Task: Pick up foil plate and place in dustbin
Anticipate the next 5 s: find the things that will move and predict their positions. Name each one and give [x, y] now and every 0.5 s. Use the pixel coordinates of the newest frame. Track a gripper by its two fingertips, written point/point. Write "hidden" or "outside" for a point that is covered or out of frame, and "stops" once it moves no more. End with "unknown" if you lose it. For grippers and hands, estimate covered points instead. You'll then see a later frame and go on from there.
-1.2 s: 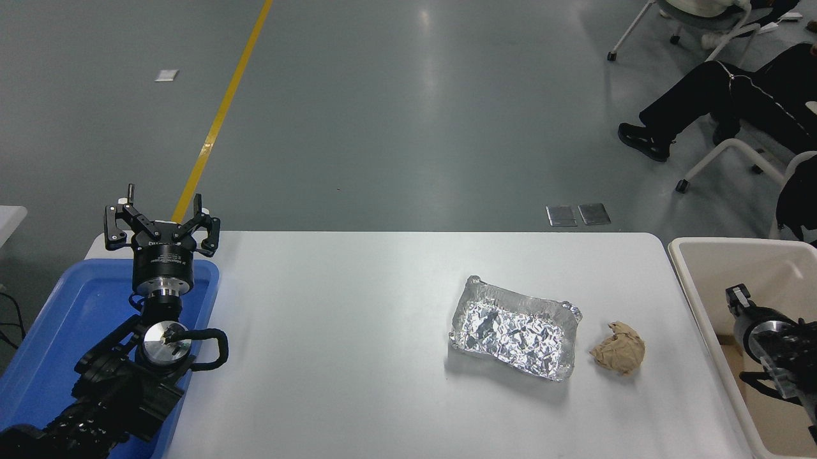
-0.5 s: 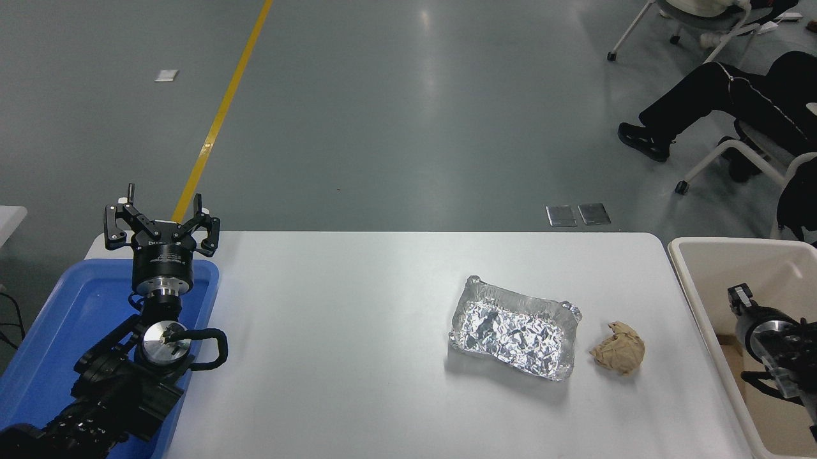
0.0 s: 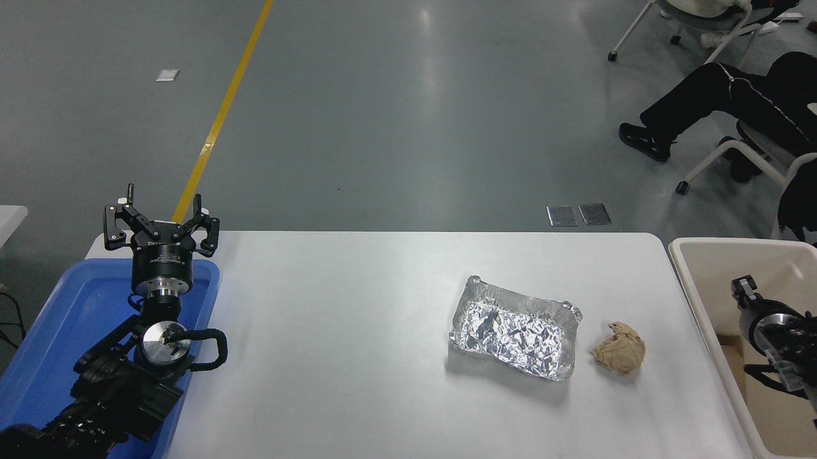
right gripper: [734, 282]/[749, 277] [701, 249]/[720, 243] [596, 236]/[632, 246] [546, 264]/[603, 276] [514, 301]/[591, 310] [510, 306]/[580, 323] [535, 315]/[570, 330] [536, 330]/[557, 338] [535, 332]/[553, 341] stops

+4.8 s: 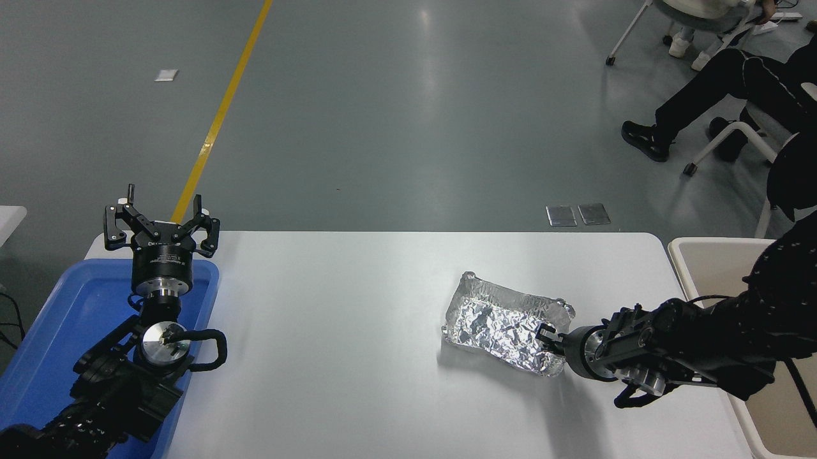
silver foil tray: [507, 324] [500, 318] [518, 284] [553, 243] [578, 211] [614, 224] [667, 236] [738, 260] [752, 295] hidden hidden
right gripper: [539, 334]/[549, 344] [537, 330]/[546, 340] [564, 289]/[571, 302] [617, 238]/[616, 262] [657, 200]/[645, 232] [684, 214]/[677, 244] [723, 239]/[722, 262] [775, 281]/[784, 296] [791, 307]/[803, 310] [770, 298]/[788, 293] [670, 254]/[689, 261]

